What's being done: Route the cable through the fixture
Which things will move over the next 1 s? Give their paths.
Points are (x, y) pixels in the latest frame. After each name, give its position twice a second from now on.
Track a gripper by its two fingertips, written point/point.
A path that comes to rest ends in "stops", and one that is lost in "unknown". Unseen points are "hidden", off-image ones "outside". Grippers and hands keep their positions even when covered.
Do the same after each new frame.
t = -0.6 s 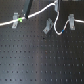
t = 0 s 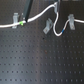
white cable: (51, 6) (50, 11) (46, 8)
robot gripper: (56, 13)/(58, 13) (54, 18)/(55, 17) (48, 15)/(50, 15)

